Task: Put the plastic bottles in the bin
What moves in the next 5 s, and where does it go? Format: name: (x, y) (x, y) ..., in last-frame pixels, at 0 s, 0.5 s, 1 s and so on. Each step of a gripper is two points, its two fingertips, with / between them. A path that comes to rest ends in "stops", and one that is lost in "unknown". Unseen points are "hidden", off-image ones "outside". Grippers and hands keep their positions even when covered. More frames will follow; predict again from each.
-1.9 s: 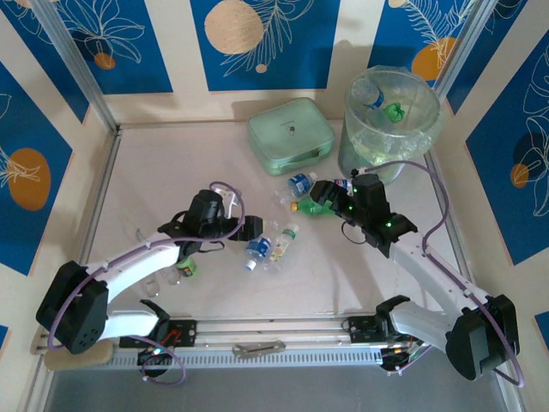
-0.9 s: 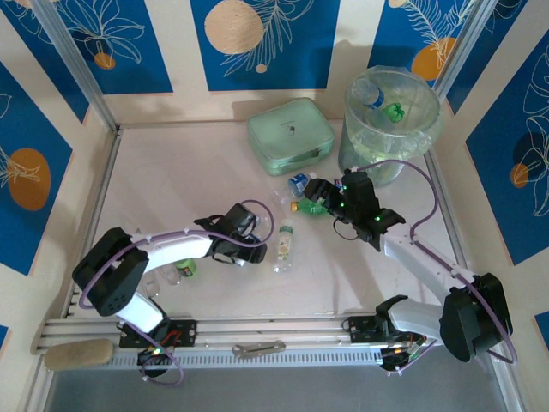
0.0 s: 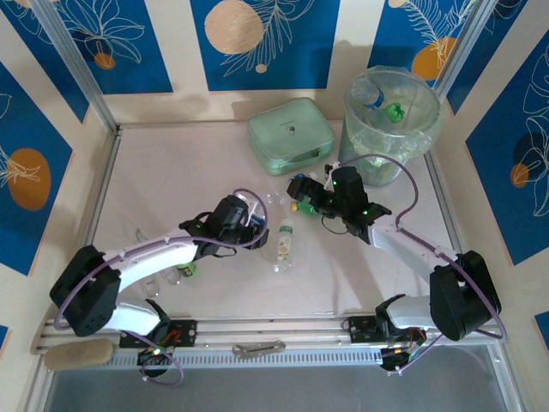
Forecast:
blue-label bottle with white cap: (262, 216) (271, 214) (280, 211) (289, 209) (350, 142) (395, 97) (395, 104) (381, 110) stops
robot's left gripper: (249, 228)/(265, 233) (272, 214)/(285, 219) (279, 215)/(289, 219) (263, 210)/(282, 215) (237, 212)/(261, 210) (238, 218)/(262, 216) (239, 217)/(263, 215) (240, 216)/(264, 215) (241, 216)/(264, 214) (251, 226)/(275, 228) (261, 248)/(287, 260)
robot's right gripper: (291, 187)/(312, 198) (276, 184)/(293, 189) (273, 184)/(287, 187) (283, 184)/(296, 187) (354, 116)/(369, 122) (406, 70)/(423, 81) (408, 81)/(422, 94) (404, 79)/(423, 101) (411, 76)/(434, 98) (345, 133)/(370, 145) (322, 176)/(345, 190)

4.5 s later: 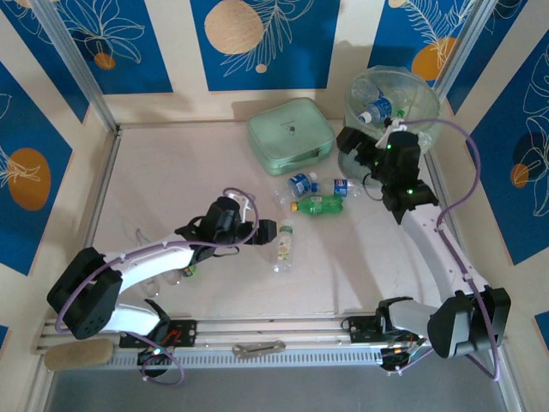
clear bottle with pale label and green band: (284, 246) (284, 246) (284, 246) (280, 244) (275, 241) (270, 238) (267, 235) (264, 233) (264, 226) (267, 212) (271, 198)
robot's left gripper: (250, 225)/(275, 227) (261, 248)/(287, 259) (271, 250)/(296, 265) (276, 247)/(302, 261) (266, 243)/(293, 256) (248, 234)/(277, 245) (261, 239)/(290, 247) (261, 234)/(280, 240) (250, 222)/(267, 226) (257, 204)/(272, 208) (261, 202)/(276, 207)
robot's right gripper: (346, 131)/(371, 144) (322, 176)/(345, 190) (323, 174)/(344, 189) (323, 173)/(345, 188) (324, 173)/(346, 189) (325, 173)/(346, 189) (326, 176)/(348, 192) (328, 177)/(349, 193) (315, 178)/(335, 192) (274, 174)/(290, 180) (262, 181)/(276, 186)

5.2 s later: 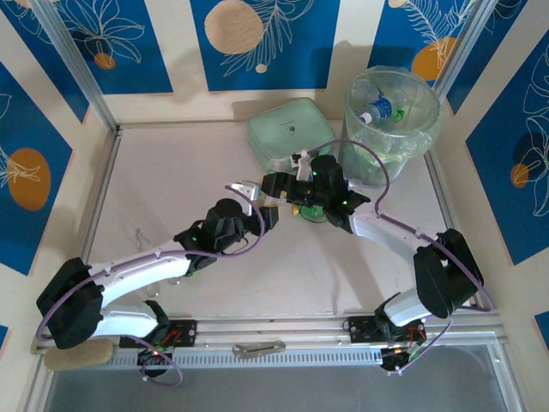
clear bottle with pale label and green band: (272, 192) (273, 192) (308, 159) (379, 99) (393, 94) (393, 102) (394, 108) (396, 111) stops
robot's left gripper: (260, 201)/(275, 205) (253, 198)/(280, 206) (215, 207)/(242, 201) (230, 216)/(254, 209) (235, 217)/(259, 211) (235, 217)/(258, 211) (235, 216)/(259, 210) (239, 213)/(263, 208) (234, 209)/(258, 204) stops
robot's right gripper: (260, 183)/(274, 188) (263, 184)/(274, 188) (301, 148)/(313, 153) (381, 78)/(397, 85) (409, 84)/(423, 94) (394, 96)/(408, 107) (395, 83)/(421, 100) (384, 89)/(414, 101) (312, 175)/(339, 177) (295, 189)/(322, 186) (299, 192)/(325, 189)

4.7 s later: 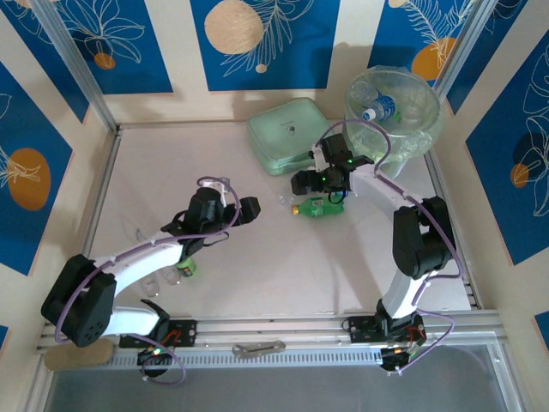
green bottle with yellow cap: (320, 207) (318, 215) (316, 224) (314, 226) (312, 227) (324, 207) (356, 152) (389, 98) (407, 95) (400, 107) (395, 112)
robot's right gripper: (298, 188)/(325, 184) (301, 200)/(327, 196) (304, 216)/(330, 213) (299, 233)/(324, 227) (302, 237)/(321, 231) (302, 230)/(317, 226) (313, 162)/(326, 163) (376, 100)/(391, 105) (401, 92)/(415, 102) (390, 100)/(406, 113) (394, 90)/(416, 107)

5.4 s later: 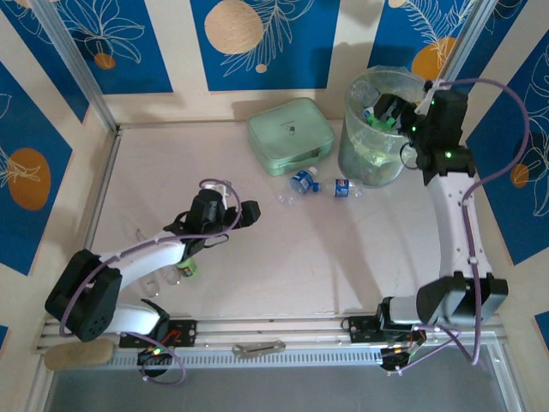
blue-label bottle with white cap: (298, 185) (298, 185) (298, 185) (298, 185) (300, 185) (298, 185) (293, 189) (292, 188) (307, 183) (365, 120) (380, 82)
robot's left gripper: (231, 211)/(255, 207) (264, 181)/(286, 184) (276, 183)/(297, 191) (281, 190)/(300, 199) (287, 192)/(299, 199) (284, 194)/(296, 199) (283, 202)/(293, 205) (283, 200)/(293, 204) (271, 195)/(290, 200) (242, 198)/(265, 196) (240, 202)/(263, 199)
robot's right gripper: (384, 102)/(413, 116) (341, 168)/(366, 178) (340, 183)/(363, 196) (349, 189)/(370, 206) (348, 189)/(368, 206) (328, 187)/(347, 203) (297, 174)/(314, 188) (289, 175)/(302, 184) (299, 175)/(310, 182) (368, 103)/(382, 110) (381, 66)/(396, 75)

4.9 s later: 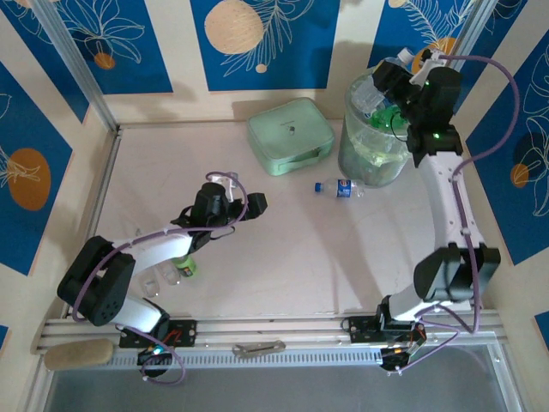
blue-label bottle with white cap: (381, 82) (377, 81) (377, 91) (380, 95) (383, 100) stops
robot's left gripper: (241, 201)/(264, 198) (240, 202)/(262, 199) (240, 202)/(262, 199) (240, 204)/(263, 201) (240, 204)/(263, 201) (240, 204)/(263, 201) (239, 203)/(262, 200) (239, 203)/(262, 200) (237, 202)/(260, 200) (220, 198)/(243, 194) (219, 203)/(242, 197)
robot's right gripper: (383, 66)/(398, 75) (375, 68)/(390, 77) (375, 85)/(392, 92) (385, 84)/(412, 99) (403, 74)/(431, 92) (371, 69)/(395, 82) (373, 67)/(394, 82) (371, 89)/(397, 102) (331, 166)/(359, 172) (319, 169)/(347, 170) (318, 172)/(345, 171)

